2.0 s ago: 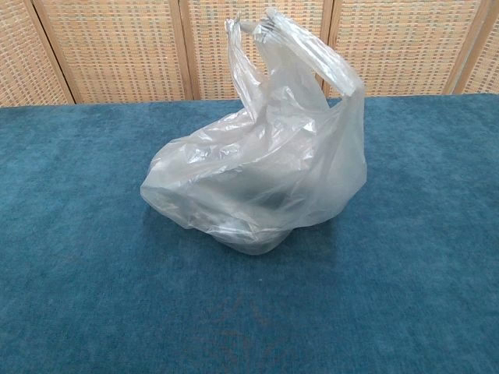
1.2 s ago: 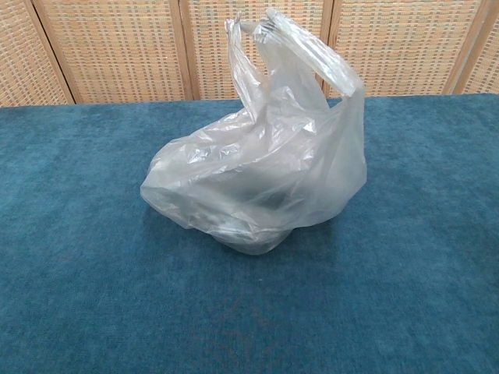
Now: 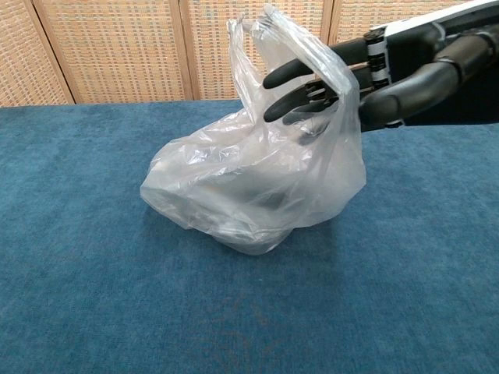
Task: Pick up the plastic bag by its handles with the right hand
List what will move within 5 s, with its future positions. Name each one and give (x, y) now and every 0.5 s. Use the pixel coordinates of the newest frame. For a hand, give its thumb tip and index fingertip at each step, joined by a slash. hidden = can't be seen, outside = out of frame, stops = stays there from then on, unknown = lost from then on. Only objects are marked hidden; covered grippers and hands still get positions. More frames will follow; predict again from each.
translucent white plastic bag: (263, 157) (262, 156) (260, 155) (259, 152) (259, 150) (261, 149) (263, 149) (263, 149) (263, 148) (262, 146) (257, 138)
right robot hand: (361, 113)/(264, 83) (267, 49)/(217, 49) (244, 12)/(188, 14) (246, 0)/(172, 0) (260, 0)/(183, 0) (272, 0)/(200, 0) (277, 0)/(209, 0) (277, 0)/(212, 0) (277, 0)/(212, 0) (289, 0)/(225, 0) (308, 0)/(249, 0)
left robot hand: outside outside outside outside outside (49, 46)/(58, 0) (152, 50)/(175, 0) (245, 37)/(277, 0) (273, 17)/(296, 0) (245, 8)/(259, 0) outside

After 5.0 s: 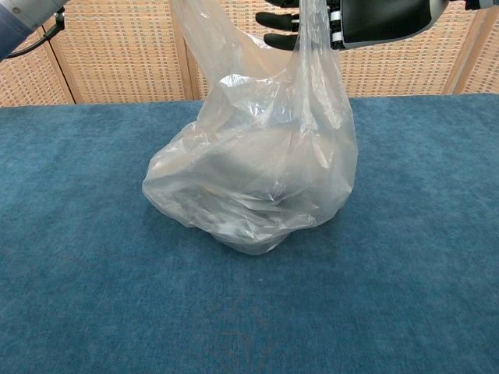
right robot hand: (308, 0)/(249, 0) (288, 0)/(234, 0) (261, 0)/(209, 0) (251, 0)/(200, 0) (238, 0)/(194, 0) (232, 0)/(188, 0) (233, 0)/(187, 0) (238, 0)/(201, 0) (238, 0)/(226, 0) (238, 0)/(246, 1) (236, 2)/(244, 13)

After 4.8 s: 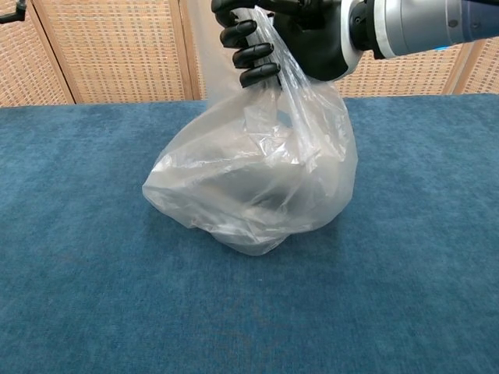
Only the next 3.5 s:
translucent white plastic bag: (255, 140) (254, 139) (255, 138) (260, 133) (260, 129) (256, 123) (247, 112) (242, 103)
right robot hand: (238, 0)/(250, 2) (233, 6)/(235, 29) (238, 2)/(240, 25) (246, 0)/(248, 7) (238, 0)/(242, 3) (234, 0)/(238, 0) outside outside

